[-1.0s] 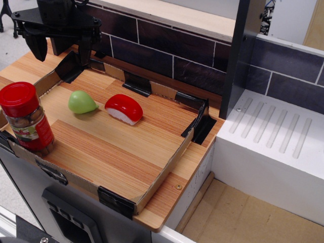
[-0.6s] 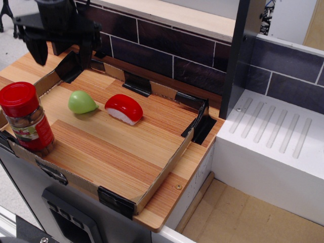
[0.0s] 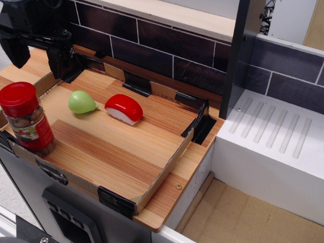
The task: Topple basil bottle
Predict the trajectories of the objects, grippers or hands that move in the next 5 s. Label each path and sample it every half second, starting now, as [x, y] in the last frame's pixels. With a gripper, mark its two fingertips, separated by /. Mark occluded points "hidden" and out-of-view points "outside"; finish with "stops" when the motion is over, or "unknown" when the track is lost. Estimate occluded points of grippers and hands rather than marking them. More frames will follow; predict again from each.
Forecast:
basil bottle with red cap: [28, 120] [28, 120] [29, 121] [29, 121] [29, 120] [33, 115] [40, 107] [54, 123] [62, 142] stops
black robot gripper: [19, 68]/[58, 78] [11, 81]/[50, 94] [5, 93]/[43, 104] [4, 96]/[38, 111] [10, 94]/[35, 112] [27, 87]/[38, 109] [51, 85]/[60, 107] [78, 105]/[86, 131] [93, 127]/[104, 155] [94, 123]/[111, 149] [87, 88]/[116, 107]

